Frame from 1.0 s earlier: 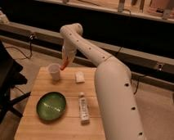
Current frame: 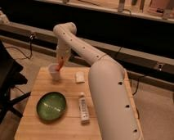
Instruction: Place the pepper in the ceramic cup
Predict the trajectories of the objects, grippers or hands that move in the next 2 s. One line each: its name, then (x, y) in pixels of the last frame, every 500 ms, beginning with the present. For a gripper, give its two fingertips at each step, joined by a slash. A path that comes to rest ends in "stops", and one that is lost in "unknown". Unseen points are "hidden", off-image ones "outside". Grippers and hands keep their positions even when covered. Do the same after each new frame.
red pepper: (60, 65) (58, 65) (57, 62) stops
robot's right gripper: (65, 65)/(64, 65) (62, 64)/(61, 64) (62, 62)/(61, 62) (62, 63)/(57, 61) (66, 65)/(51, 61)

